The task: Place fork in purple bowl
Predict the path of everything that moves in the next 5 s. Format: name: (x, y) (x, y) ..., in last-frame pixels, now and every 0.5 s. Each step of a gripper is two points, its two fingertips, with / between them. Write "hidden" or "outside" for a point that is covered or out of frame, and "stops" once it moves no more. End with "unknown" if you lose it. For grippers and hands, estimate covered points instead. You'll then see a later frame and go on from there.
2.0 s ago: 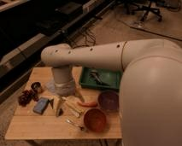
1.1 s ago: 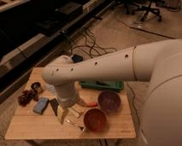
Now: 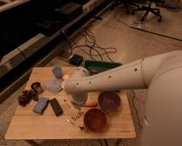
metal fork: (77, 126) (77, 126) (77, 126) (77, 126) (77, 126) (77, 126) (77, 126) (77, 127) (78, 128) (81, 121) (85, 111)
red bowl: (95, 120) (95, 120) (95, 120) (95, 120) (95, 120) (95, 120) (96, 120) (96, 120) (96, 120) (98, 119) (100, 118)
robot's right gripper: (74, 117)/(82, 99) (70, 121)/(79, 102) (67, 127)/(77, 108) (69, 132)/(80, 114) (71, 134)/(81, 116) (70, 134)/(80, 116) (71, 134)/(78, 120) (74, 128)/(75, 124) (74, 127)/(75, 126) (75, 124)/(76, 123) (81, 109)/(82, 108)

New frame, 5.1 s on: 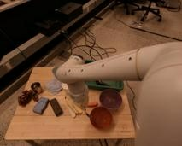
metal fork: (85, 109) (106, 105) (128, 105) (128, 105) (127, 100) (128, 91) (129, 86) (129, 85) (128, 85) (124, 85) (120, 87)
robot's right gripper: (82, 107)/(83, 106) (104, 99)/(106, 98) (125, 99)/(126, 98) (124, 99)/(126, 98) (125, 98)/(126, 97) (128, 90)/(129, 90) (129, 89)/(130, 89) (128, 88)/(129, 88) (127, 86)/(128, 86) (122, 85)/(123, 85) (117, 86)/(118, 86)

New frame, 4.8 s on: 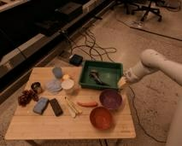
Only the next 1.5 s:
metal fork: (121, 85) (118, 90) (114, 95) (111, 100)
robot's right gripper: (118, 86)/(119, 86) (115, 87)/(117, 87) (106, 87)/(117, 87) (103, 91)/(114, 90)

